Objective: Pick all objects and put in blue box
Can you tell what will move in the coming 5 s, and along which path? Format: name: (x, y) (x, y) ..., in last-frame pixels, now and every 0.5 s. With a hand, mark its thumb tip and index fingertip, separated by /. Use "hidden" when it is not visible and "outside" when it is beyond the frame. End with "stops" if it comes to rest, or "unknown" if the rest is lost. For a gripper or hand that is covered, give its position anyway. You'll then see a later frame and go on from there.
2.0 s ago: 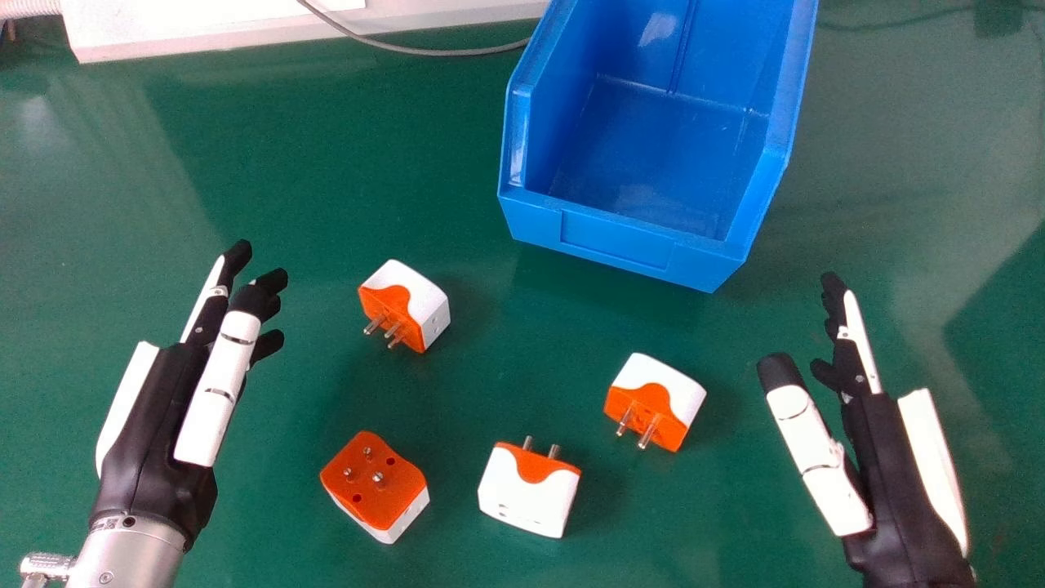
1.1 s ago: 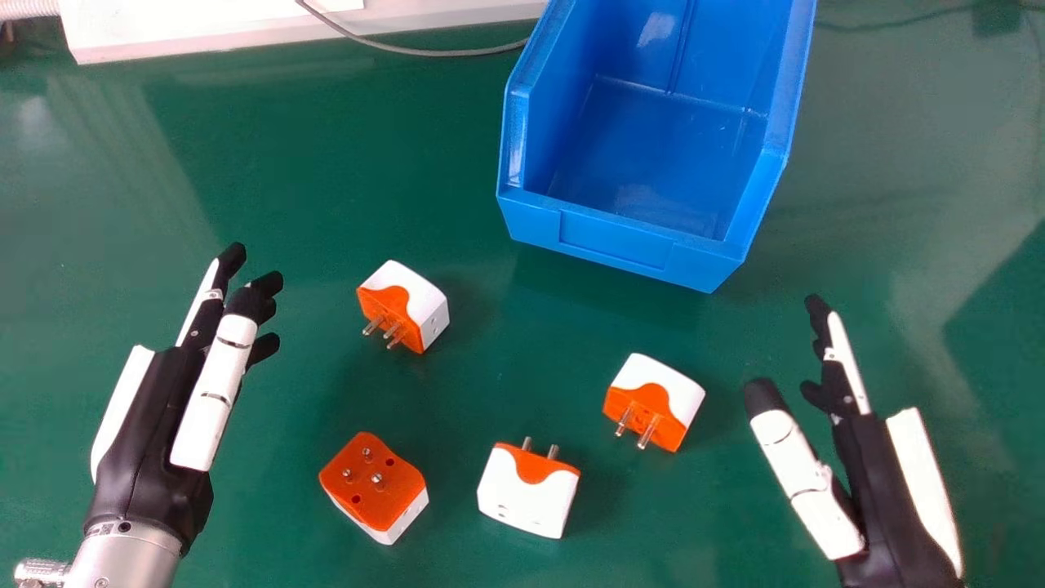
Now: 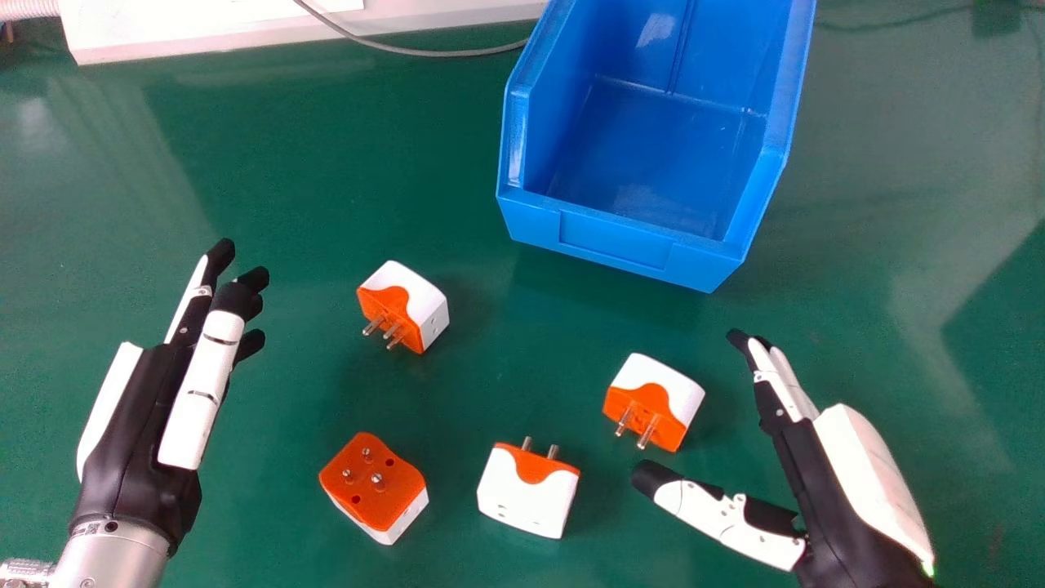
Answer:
left robot hand: (238, 287)/(227, 243) (236, 286)/(226, 242) (233, 284)/(225, 240) (232, 282)/(225, 238) (230, 279)/(224, 237) (230, 278)/(227, 235) (237, 276)/(230, 232) (239, 270)/(234, 225) (237, 257)/(231, 213) (241, 258)/(236, 216) (245, 258)/(241, 219)
right robot hand: (640, 474)/(733, 335) (636, 474)/(723, 336) (632, 474)/(712, 336) (638, 471)/(704, 329) (643, 469)/(696, 322) (645, 472)/(691, 323) (643, 466)/(681, 323) (639, 463)/(670, 331) (636, 466)/(663, 338) (632, 468)/(656, 342) (617, 464)/(647, 337)

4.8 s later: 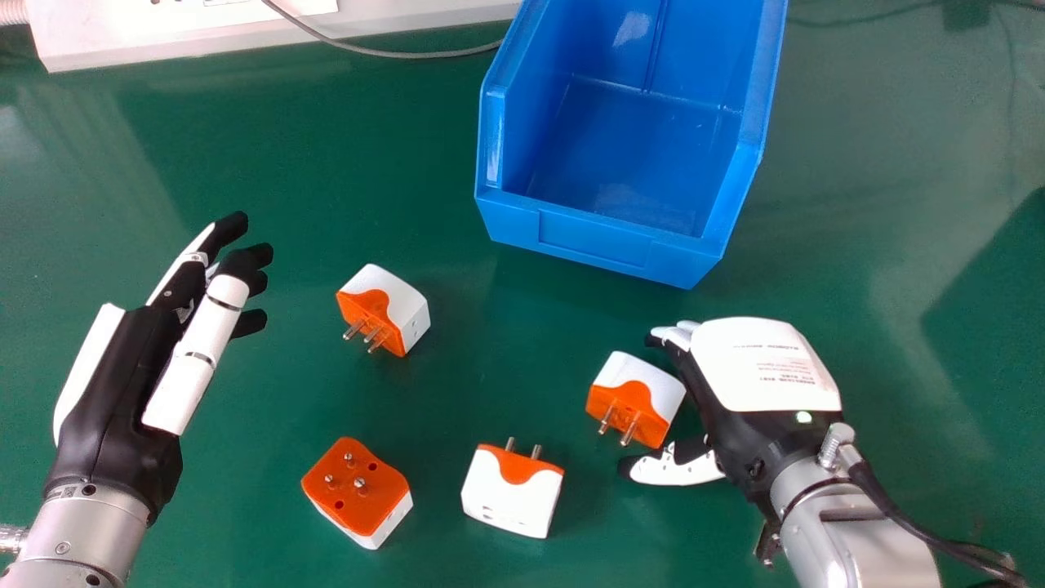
white and orange plug adapter: (638, 400) (633, 399) (635, 393) (637, 388) (638, 384) (640, 379) (634, 386) (632, 394) (616, 418) (595, 332) (569, 199)
left robot hand: (243, 256)/(240, 217) (248, 260)/(243, 220) (248, 256)/(245, 218) (249, 253)/(247, 215) (254, 250)/(251, 211) (258, 247)/(257, 212) (263, 244)/(262, 210) stops
right robot hand: (624, 467)/(650, 340) (607, 459)/(642, 333) (604, 452)/(639, 328) (601, 446)/(637, 323) (601, 443)/(634, 324) (606, 440)/(618, 342) (609, 442)/(608, 354) (603, 454)/(604, 364) (580, 485)/(585, 389) (556, 402)/(564, 293) (535, 274)/(533, 165)

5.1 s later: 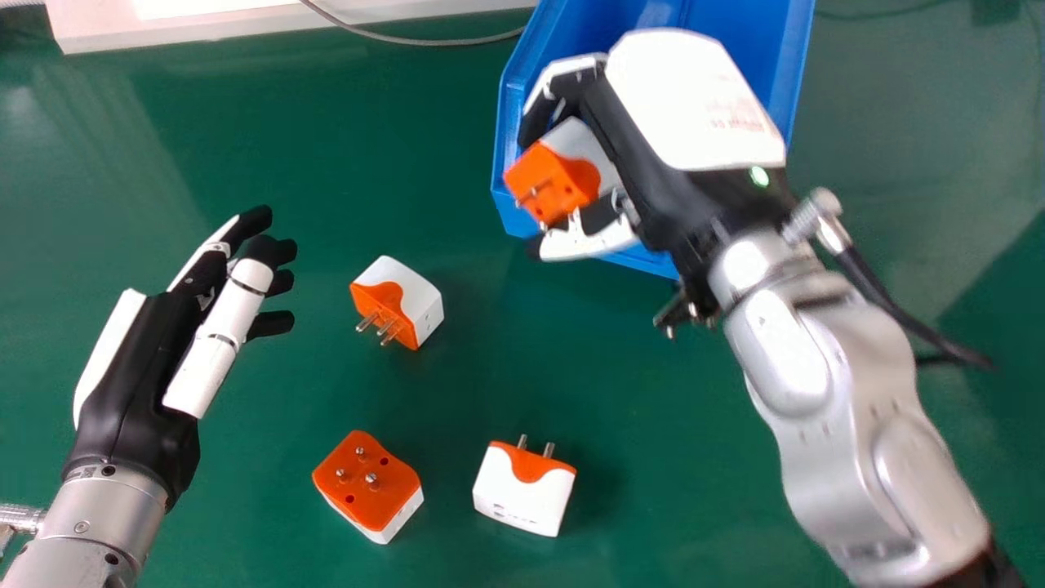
white and orange plug adapter: (563, 170) (580, 64) (636, 81) (668, 89) (683, 109) (697, 142) hidden (696, 163) stops
right robot hand: (531, 247)/(526, 137) (563, 140)/(558, 29) (622, 152)/(621, 40) (653, 157)/(656, 44) (649, 143)/(664, 31) (635, 120)/(666, 9) (597, 160)/(651, 0) (548, 294)/(611, 56) (524, 408)/(576, 162) (515, 487)/(551, 276) (505, 549)/(527, 371)

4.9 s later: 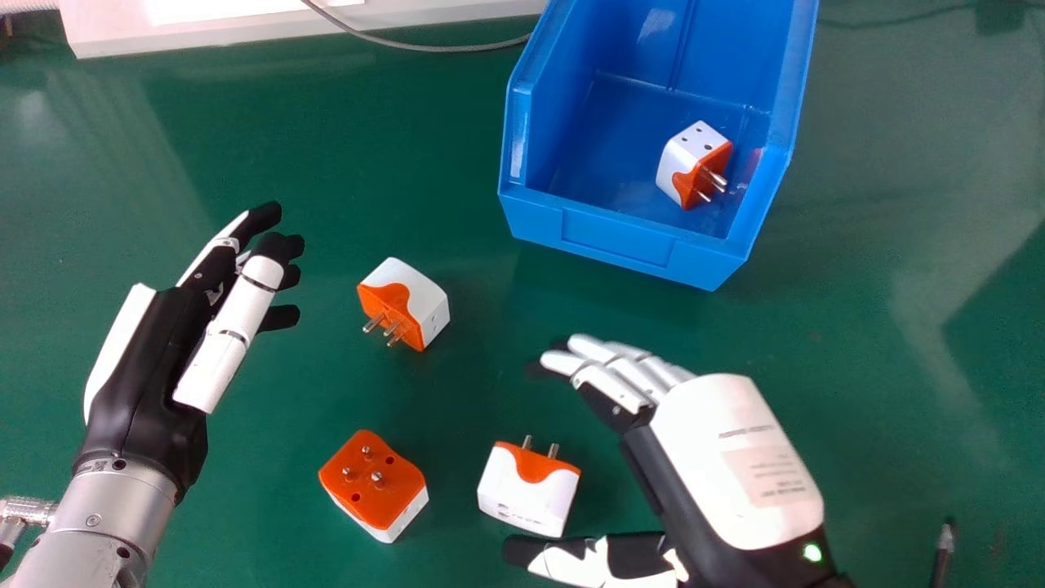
white and orange plug adapter: (531, 485) (531, 485) (531, 485) (531, 485) (529, 485) (526, 485) (524, 484) (526, 472) (531, 467) (537, 452) (543, 424)
left robot hand: (278, 240)/(274, 207) (278, 238)/(274, 206) (277, 236)/(274, 207) (274, 233)/(271, 205) (273, 228)/(269, 200) (274, 222)/(269, 194) (274, 217)/(269, 189) (275, 213)/(269, 184) stops
right robot hand: (508, 550)/(531, 367) (496, 546)/(514, 385) (497, 548)/(511, 393) (504, 554)/(512, 398) (510, 555)/(509, 404) (517, 552)/(505, 410) (520, 546)/(502, 413) (518, 526)/(505, 414) (521, 519)/(508, 421) (520, 505)/(514, 406) (520, 479)/(523, 375)

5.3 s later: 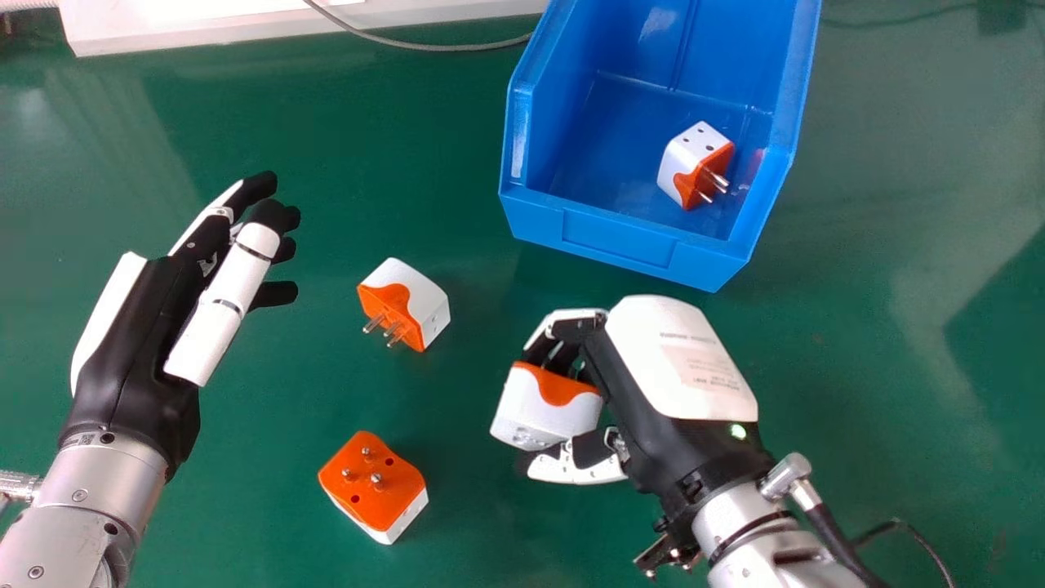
white and orange plug adapter: (547, 407) (549, 338) (554, 175) (583, 87) (620, 71) (644, 80) (660, 95) (639, 133) (619, 172) stops
left robot hand: (274, 206)/(271, 176) (273, 214)/(269, 188) (276, 212)/(274, 188) (274, 217)/(273, 191) (272, 221)/(271, 195) (276, 223)/(275, 196) (284, 224)/(281, 196) (287, 223)/(286, 195) (295, 221)/(292, 194) (298, 220)/(295, 192) (287, 223)/(284, 194)
right robot hand: (519, 464)/(527, 356) (511, 403)/(527, 279) (511, 245)/(526, 108) (549, 150)/(563, 21) (603, 125)/(611, 16) (634, 131)/(643, 29) (647, 145)/(663, 44) (639, 144)/(662, 33) (619, 126)/(653, 13) (582, 118)/(628, 0) (532, 209)/(579, 27)

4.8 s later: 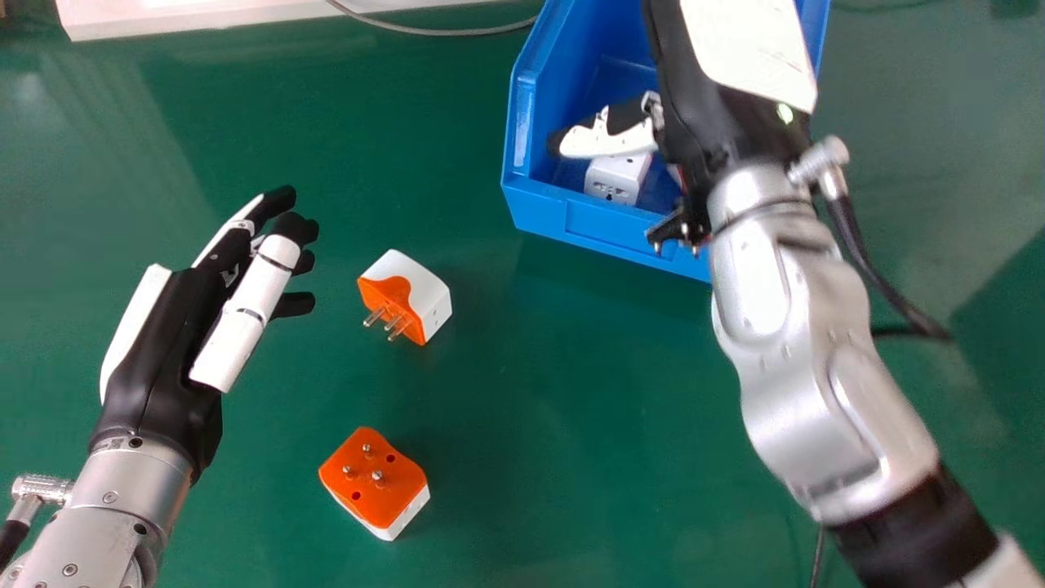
left robot hand: (294, 219)/(291, 191) (276, 228)/(273, 198) (264, 243)/(260, 207) (256, 255)/(251, 214) (251, 254)/(246, 213) (246, 253)/(241, 212) (244, 249)/(239, 210) (244, 243)/(238, 206) (245, 237)/(237, 202) (247, 233)/(239, 198) (251, 231)/(243, 197)
right robot hand: (554, 144)/(609, 0) (499, 307)/(533, 68) (459, 462)/(482, 216) (433, 557)/(436, 352) (414, 568)/(376, 387) (396, 579)/(316, 423) (400, 560)/(310, 435) (410, 532)/(318, 442) (416, 516)/(324, 447) stops

